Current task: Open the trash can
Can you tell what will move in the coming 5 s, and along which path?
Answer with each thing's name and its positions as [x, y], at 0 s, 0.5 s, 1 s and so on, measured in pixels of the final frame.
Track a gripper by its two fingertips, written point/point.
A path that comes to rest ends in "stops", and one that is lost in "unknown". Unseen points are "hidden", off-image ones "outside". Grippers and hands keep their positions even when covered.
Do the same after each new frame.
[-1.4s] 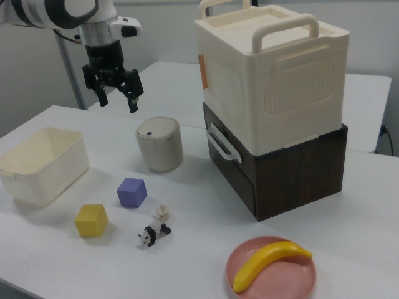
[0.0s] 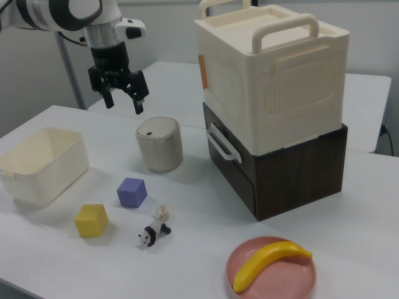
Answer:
gripper: [141, 113]/[114, 108] [141, 113]/[114, 108] [141, 113]/[114, 108] [141, 113]/[114, 108] [144, 112]/[117, 108] [146, 112]/[120, 109] [145, 114]/[123, 111] [136, 117]/[136, 117] [150, 116]/[150, 116] [156, 121]/[156, 121] [151, 123]/[150, 123]

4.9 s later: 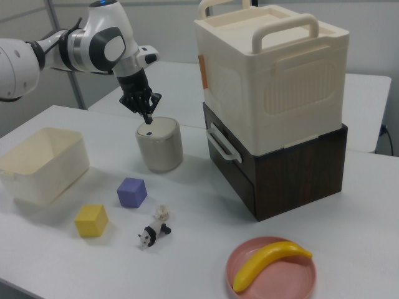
small beige trash can: [160, 144] [160, 144] [160, 144] [160, 144] [160, 143] [160, 142] [161, 138] stops
gripper: [152, 123]/[152, 123] [149, 128]/[149, 128] [153, 133]/[152, 133] [151, 134]/[150, 134] [151, 135]/[151, 135] [152, 123]/[152, 123] [149, 112]/[148, 112] [132, 90]/[130, 90] [109, 88]/[105, 88] [117, 92]/[89, 89] [119, 100]/[94, 97]

